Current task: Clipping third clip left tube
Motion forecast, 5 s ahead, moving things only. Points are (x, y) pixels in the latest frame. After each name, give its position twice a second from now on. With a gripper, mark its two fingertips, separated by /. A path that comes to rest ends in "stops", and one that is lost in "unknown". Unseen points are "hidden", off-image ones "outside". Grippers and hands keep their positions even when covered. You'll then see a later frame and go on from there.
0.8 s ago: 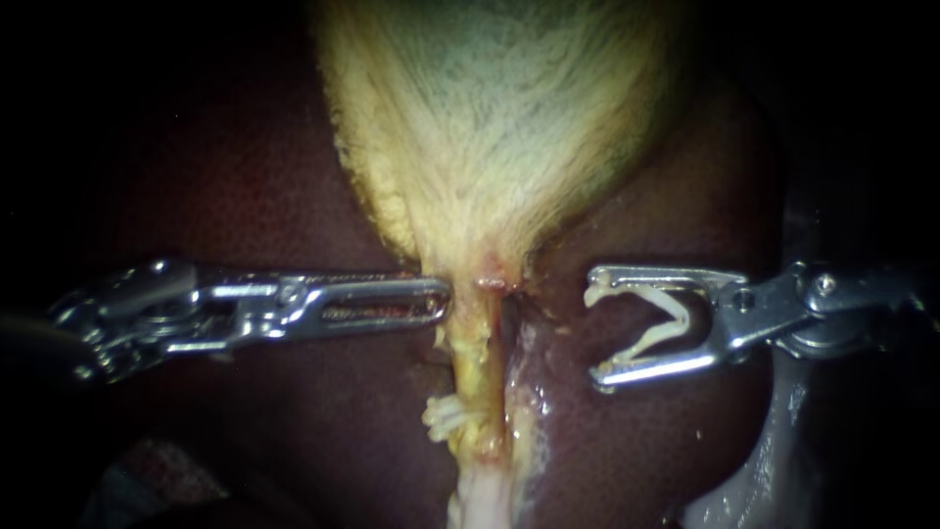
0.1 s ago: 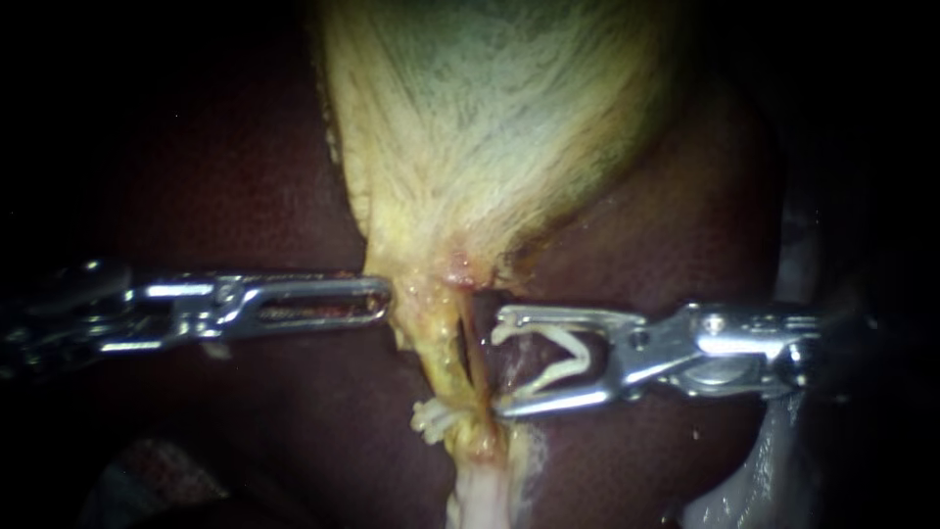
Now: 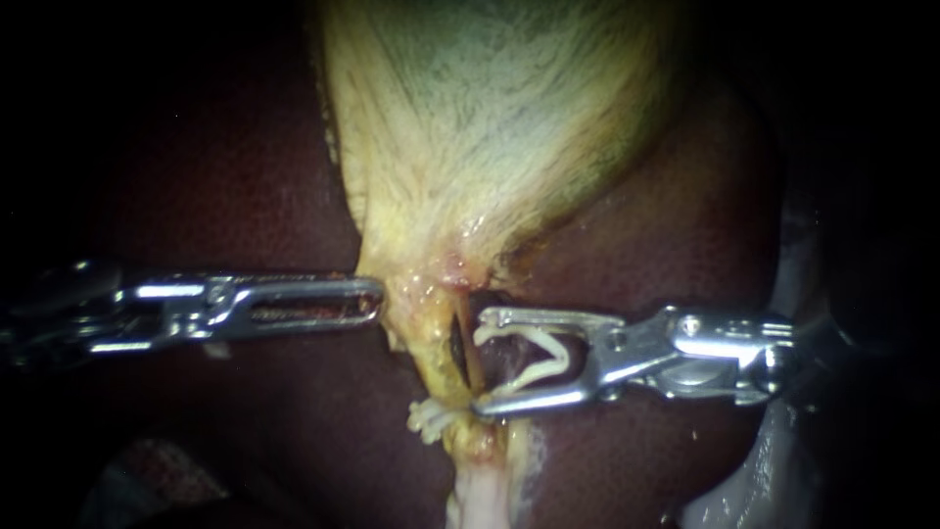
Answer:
white surgical clip: (521, 361) (485, 358) (477, 365) (516, 372) (499, 378) (477, 375) (457, 371) (439, 374) (420, 378) (415, 370) (415, 366)
left gripper: (383, 289)/(380, 307) (385, 302)/(382, 317) (386, 304)/(383, 320) (383, 298)/(380, 314) (383, 297)/(380, 313) (384, 300)/(381, 317) (385, 304)/(382, 321) (388, 304)/(385, 322) stops
right gripper: (479, 316)/(474, 407) (446, 315)/(440, 398) (440, 322)/(431, 404) (476, 330)/(469, 414) (458, 338)/(451, 422) (436, 335)/(433, 417) (417, 332)/(419, 411) (400, 337)/(397, 416) (383, 342)/(376, 420) (379, 338)/(369, 402) (379, 337)/(367, 390)

